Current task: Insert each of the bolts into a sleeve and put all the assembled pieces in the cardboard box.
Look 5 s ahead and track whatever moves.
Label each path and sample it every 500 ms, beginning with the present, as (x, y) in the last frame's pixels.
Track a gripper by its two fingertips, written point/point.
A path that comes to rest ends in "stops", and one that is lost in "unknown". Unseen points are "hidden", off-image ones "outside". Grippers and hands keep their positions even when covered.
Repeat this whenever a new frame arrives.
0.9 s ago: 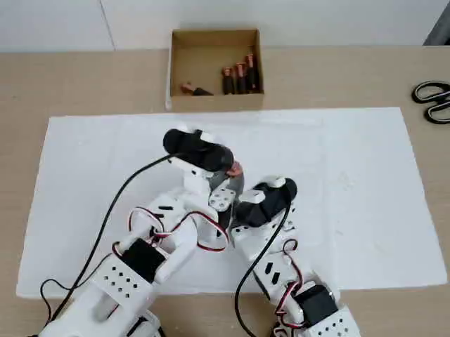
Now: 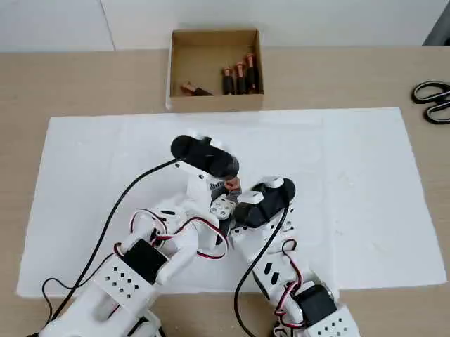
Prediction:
copper-coloured bolt: (231, 191) (246, 189) (261, 188) (274, 187) hidden hidden hidden (211, 77) (209, 78) (207, 78) (205, 79)
black sleeve: hidden hidden hidden (274, 190) hidden hidden hidden (212, 79) (210, 80) (208, 80) (206, 80)
left gripper: (226, 183)/(239, 187) (187, 174)/(209, 177) (149, 165)/(179, 167) (117, 158)/(155, 159) (117, 158)/(155, 159) (117, 158)/(155, 159) (117, 158)/(155, 160) (117, 158)/(155, 160) (108, 162)/(148, 164) (99, 165)/(140, 167) (90, 169)/(132, 171)
right gripper: (223, 200)/(233, 194) (238, 195)/(250, 190) (254, 190)/(266, 187) (265, 172)/(278, 170) (258, 101)/(270, 98) (232, 65)/(243, 61) (213, 65)/(223, 61) (208, 74)/(219, 70) (235, 76)/(254, 72) (263, 78)/(290, 73) (290, 80)/(326, 74)

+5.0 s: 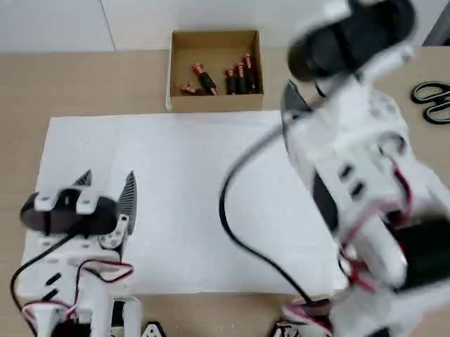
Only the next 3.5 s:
left gripper: (90, 169)/(132, 171) (113, 178)/(142, 178) (133, 186)/(150, 186) (140, 193)/(152, 194) (142, 196)/(153, 197) stops
right gripper: (290, 80)/(326, 74) (294, 120)/(319, 116) (295, 157)/(311, 155) (285, 186)/(296, 184) (281, 199)/(290, 197) stops

